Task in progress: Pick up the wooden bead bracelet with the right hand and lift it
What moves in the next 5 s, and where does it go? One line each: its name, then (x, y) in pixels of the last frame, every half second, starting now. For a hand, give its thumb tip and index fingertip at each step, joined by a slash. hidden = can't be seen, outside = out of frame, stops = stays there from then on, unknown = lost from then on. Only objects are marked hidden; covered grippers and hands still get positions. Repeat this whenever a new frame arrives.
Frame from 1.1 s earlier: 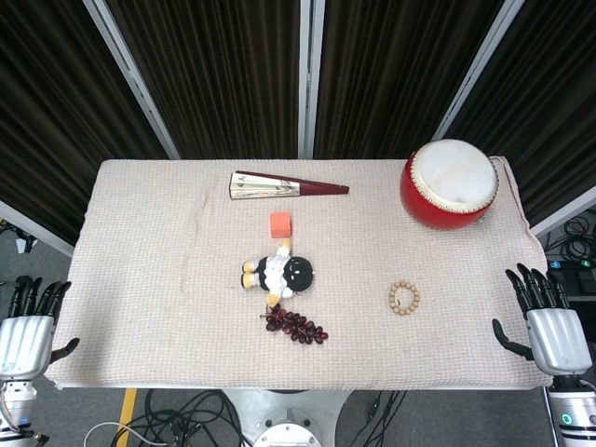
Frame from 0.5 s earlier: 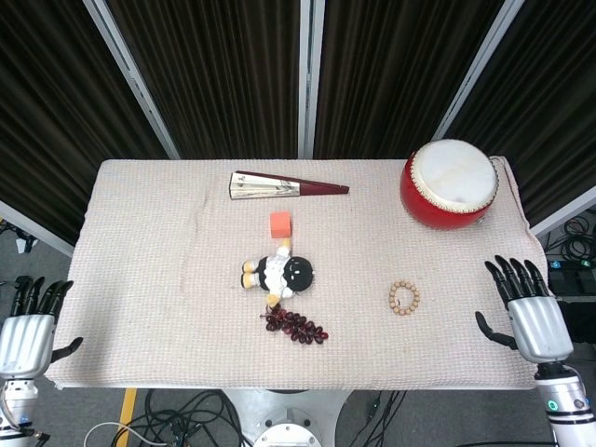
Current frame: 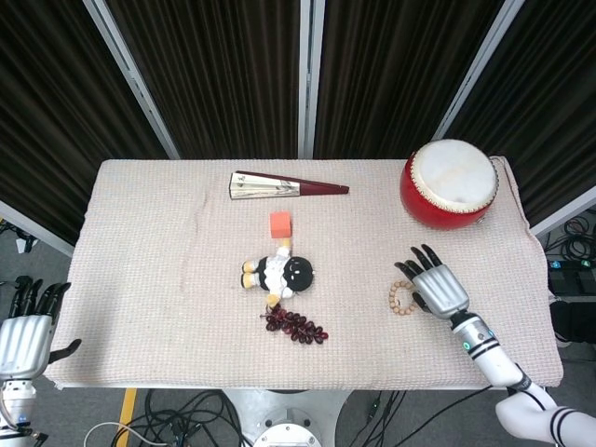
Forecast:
wooden bead bracelet: (404, 298) (404, 298) (404, 298) (389, 286) (393, 286) (395, 285) (397, 278) (391, 266) (381, 259) (373, 257) (378, 260)
left hand: (80, 341)/(70, 283) (82, 340)/(73, 283) (82, 341)/(72, 284) (83, 340)/(73, 282) (85, 338)/(76, 281) (89, 338)/(81, 281) stops
right hand: (414, 294)/(396, 264) (397, 297)/(383, 279) (392, 292)/(386, 284) (396, 281)/(393, 274) (400, 278)/(394, 273) (398, 276)/(391, 271) (394, 272)/(389, 273) (389, 264)/(380, 275) (382, 256)/(369, 272) (378, 254)/(362, 273) (382, 256)/(367, 276)

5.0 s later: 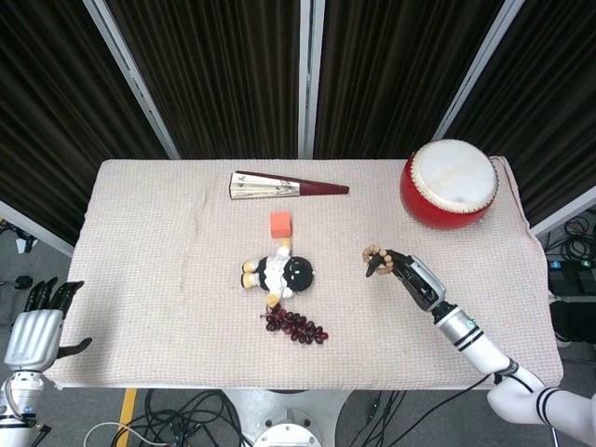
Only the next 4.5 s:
wooden bead bracelet: (378, 260) (385, 264) (391, 266) (393, 265) (394, 265) (398, 264) (394, 257) (393, 250) (388, 260) (374, 280)
right hand: (382, 256)/(367, 276) (391, 264)/(374, 278) (398, 263)/(380, 278) (399, 261)/(382, 277) (399, 261)/(386, 276) (399, 260)/(391, 275) (394, 254)/(386, 272) (394, 257)/(378, 265) (399, 275)/(387, 262) (392, 283)/(394, 262)

